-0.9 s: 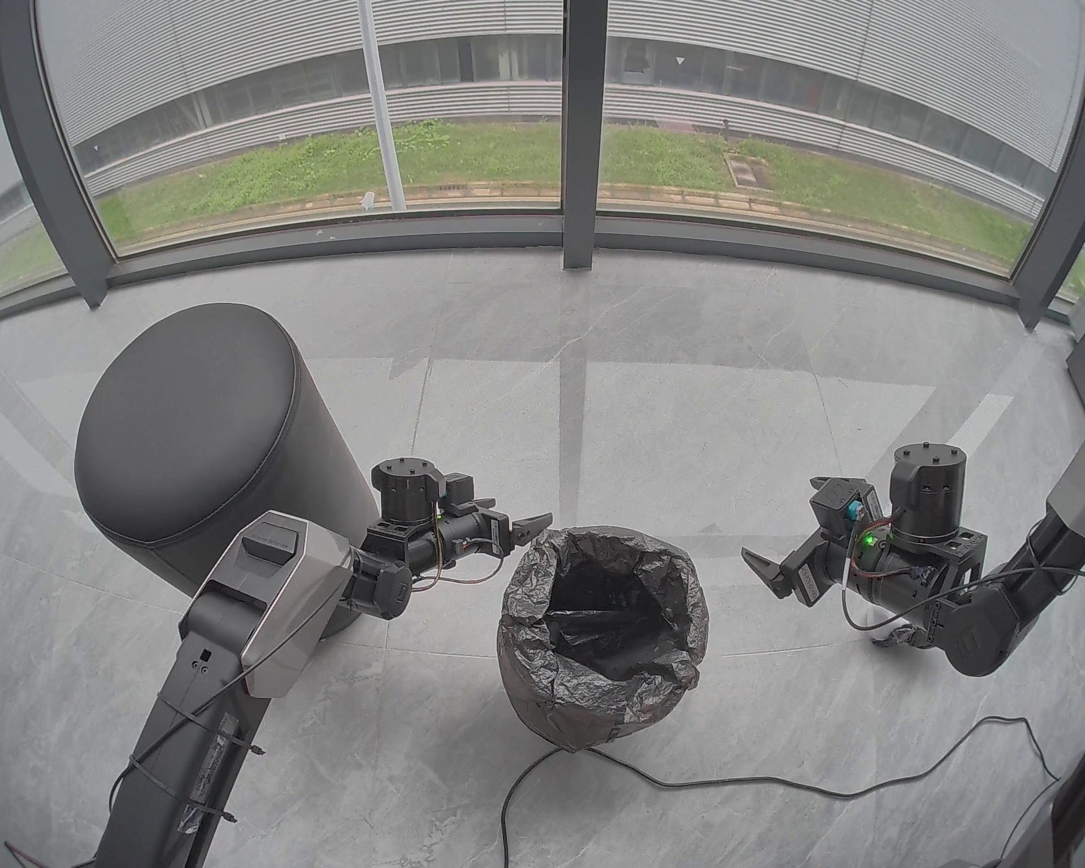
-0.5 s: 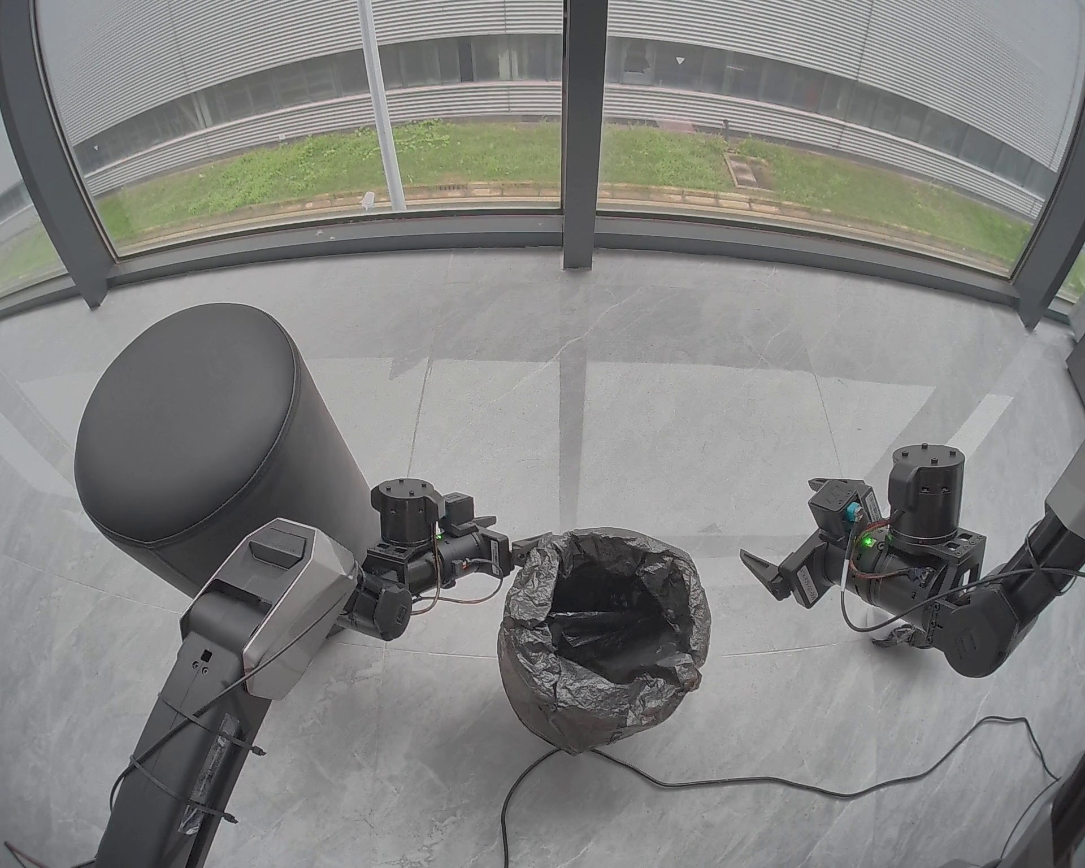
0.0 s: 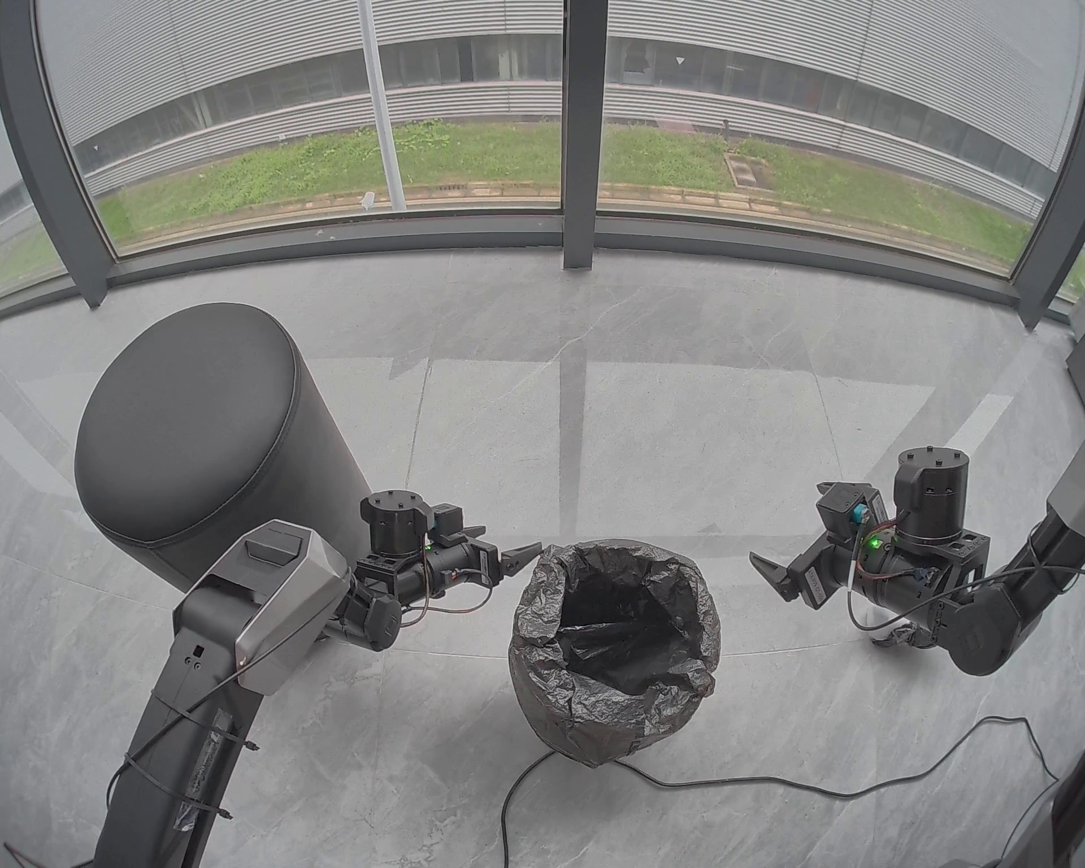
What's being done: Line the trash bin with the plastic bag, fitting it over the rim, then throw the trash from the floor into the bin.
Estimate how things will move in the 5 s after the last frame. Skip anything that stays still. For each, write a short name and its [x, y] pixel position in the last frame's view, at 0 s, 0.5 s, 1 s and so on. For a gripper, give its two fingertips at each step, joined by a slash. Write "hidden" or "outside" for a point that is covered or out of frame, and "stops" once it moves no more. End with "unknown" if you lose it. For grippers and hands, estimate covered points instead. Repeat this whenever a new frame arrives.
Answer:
round trash bin lined with black bag: [614, 653] [614, 653] [610, 654] [541, 657] [522, 643] [520, 622] [519, 601] stops
crumpled white and black plastic trash: [912, 624] [912, 624] [912, 624] [875, 634] [863, 625] [859, 610] [857, 595] [848, 601] [853, 608] [861, 624] [793, 563]
robot's left gripper: [487, 526]/[539, 542] [471, 502]/[526, 513] [503, 523]/[557, 508] [562, 519]/[623, 508] [597, 532]/[659, 513] [602, 527]/[666, 511] [607, 541]/[672, 527] [585, 535]/[646, 518] [578, 535]/[639, 518] [558, 501]/[618, 480] [502, 455]/[558, 424]
robot's right gripper: [759, 547]/[824, 485] [902, 537]/[959, 496] [985, 554]/[1030, 516] [969, 583]/[1011, 544] [932, 588]/[970, 547] [907, 558]/[936, 511] [850, 573]/[874, 525] [832, 635]/[854, 591] [843, 627]/[860, 601] [851, 638]/[854, 635] [834, 526]/[837, 524]

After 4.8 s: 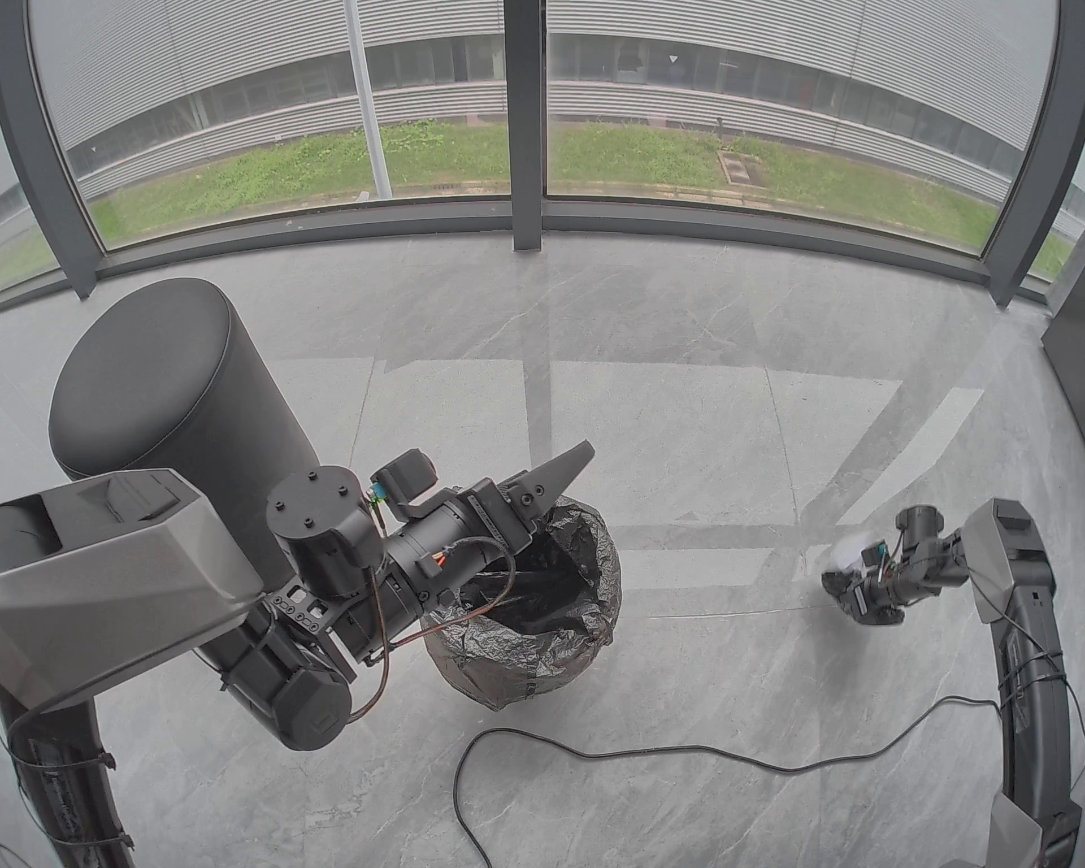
round trash bin lined with black bag: [519, 597] [519, 597] [532, 608] [560, 626] stops
crumpled white and black plastic trash: [861, 583] [690, 533] [568, 521] [540, 563] [559, 597] [563, 618] stops
robot's left gripper: [529, 472]/[587, 446] [448, 421]/[497, 381] [399, 444]/[445, 415] [390, 423]/[433, 396] [386, 425]/[432, 402] [380, 438]/[426, 415] [359, 418]/[400, 394] [250, 477]/[285, 488] [114, 586]/[153, 632] [75, 642]/[123, 701] [85, 707]/[161, 778]
robot's right gripper: [846, 591]/[850, 589] [721, 478]/[725, 475] [541, 548]/[546, 543] [541, 597]/[545, 592] [577, 618]/[579, 613] [560, 628]/[587, 564] [596, 545]/[633, 485] [836, 532]/[867, 484] outside outside [1046, 684]/outside

